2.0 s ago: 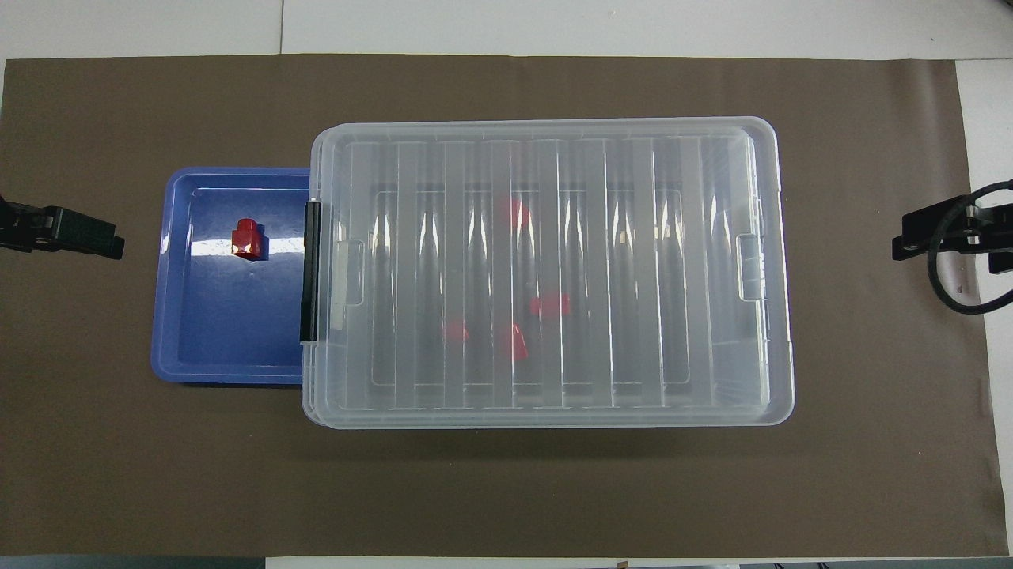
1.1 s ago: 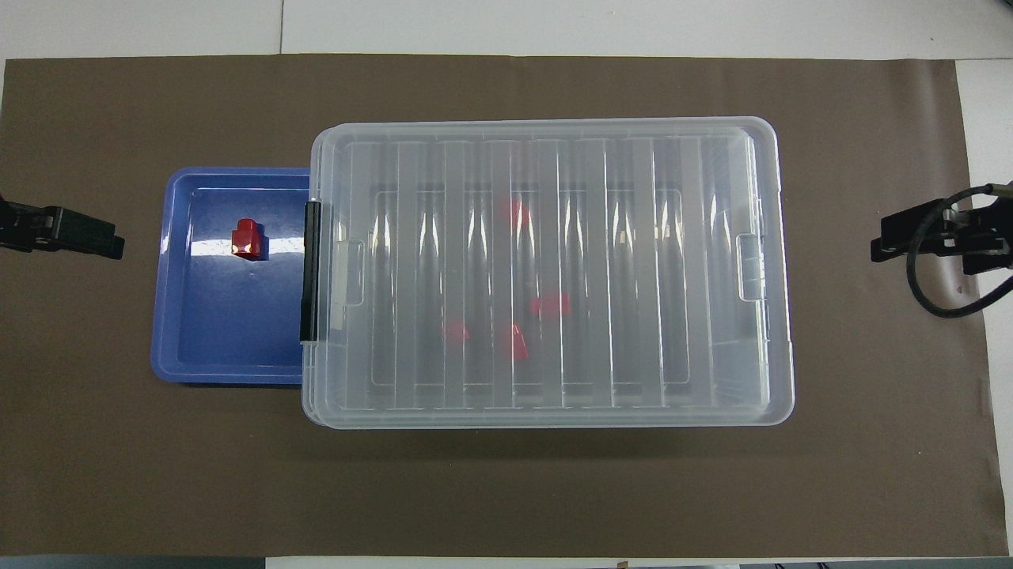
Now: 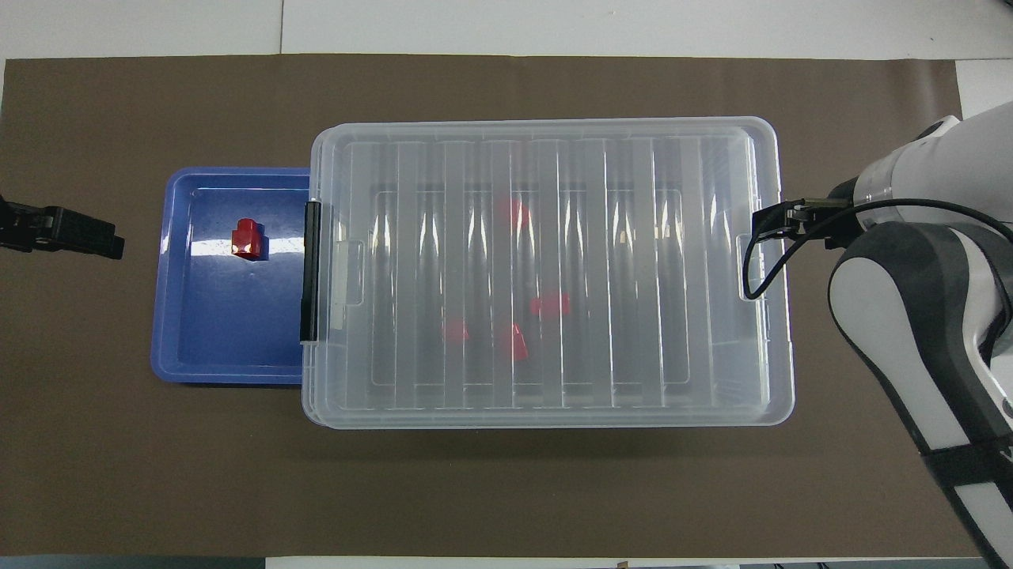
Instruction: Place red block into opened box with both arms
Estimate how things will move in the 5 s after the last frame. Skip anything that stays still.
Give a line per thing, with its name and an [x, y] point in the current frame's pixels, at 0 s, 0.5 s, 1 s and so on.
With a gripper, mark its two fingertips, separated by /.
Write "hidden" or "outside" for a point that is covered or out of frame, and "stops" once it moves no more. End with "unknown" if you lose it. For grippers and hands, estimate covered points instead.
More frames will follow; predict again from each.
clear plastic box lid: [551, 272] [551, 272] [564, 270] [593, 271] [625, 272] [656, 273] [681, 275] [693, 274] [698, 273] [709, 273] [716, 273]
red block: [245, 239] [245, 239] [245, 239] [245, 239] [245, 239] [245, 239] [245, 238] [241, 234] [212, 225] [240, 210] [367, 236]
robot's left gripper: [109, 246]/[26, 241] [109, 242]/[26, 237] [146, 224]/[70, 219] [230, 222]/[168, 217] [262, 227]/[207, 223] [267, 236]/[214, 235] [269, 236]/[218, 238] [252, 235]/[233, 236] [224, 227]/[202, 227] [258, 215]/[232, 215] [384, 241]/[358, 244]
robot's right gripper: [826, 239]/[760, 232] [829, 244]/[763, 243] [842, 240]/[776, 243] [870, 237]/[806, 243] [900, 239]/[835, 246] [931, 242]/[866, 250] [954, 246]/[890, 256] [966, 246]/[902, 258] [971, 244]/[907, 256] [984, 244]/[919, 257] [991, 244]/[925, 258]

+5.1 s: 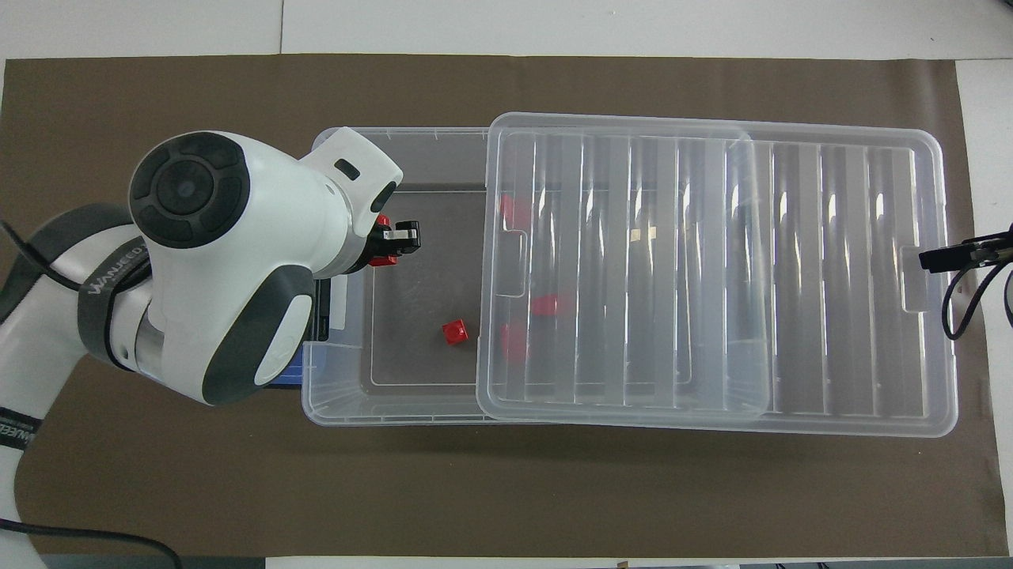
clear plastic box lid: [717, 273] [717, 273] [717, 273] [717, 273] [717, 273] [717, 273] [717, 273] [717, 273] [717, 273] [704, 273] [681, 272]
red block: [381, 239] [423, 240] [429, 248] [425, 245] stops
robot's left gripper: [393, 241]/[367, 244] [430, 232]/[407, 236] [437, 245]/[416, 248] [441, 239]/[407, 244] [447, 221]/[388, 230] [404, 221]/[334, 233] [301, 213]/[228, 221] [236, 213]/[160, 216] [143, 221]/[62, 217] [96, 231]/[14, 228] [104, 238]/[23, 234]
robot's right gripper: [992, 244]/[926, 258] [994, 242]/[929, 257] [987, 232]/[921, 250] [1007, 227]/[930, 247] outside/[945, 262] outside/[986, 259] outside/[986, 234] [1002, 241]/[1001, 241] [958, 240]/[957, 240] [937, 235]/[936, 235] [912, 230]/[912, 230]

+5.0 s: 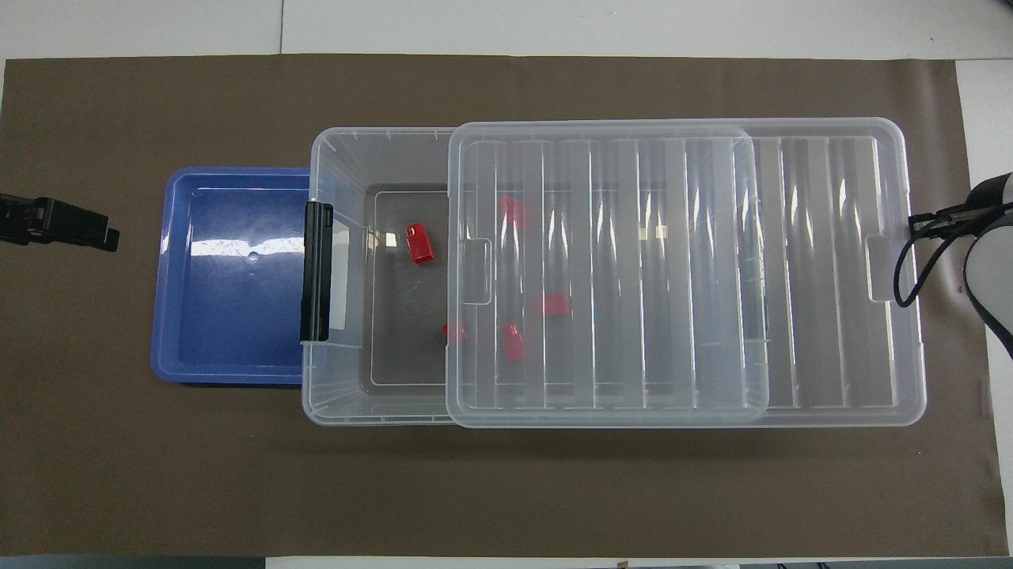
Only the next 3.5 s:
clear plastic box lid: [682, 272] [643, 270] [598, 270] [573, 270] [561, 270] [553, 271] stops
robot's right gripper: [913, 230]/[913, 230] [874, 225]/[873, 225] [830, 223]/[830, 223] [806, 224]/[806, 224] [798, 224]/[798, 224] [786, 225]/[786, 225] [795, 225]/[795, 225] [901, 218]/[866, 216]

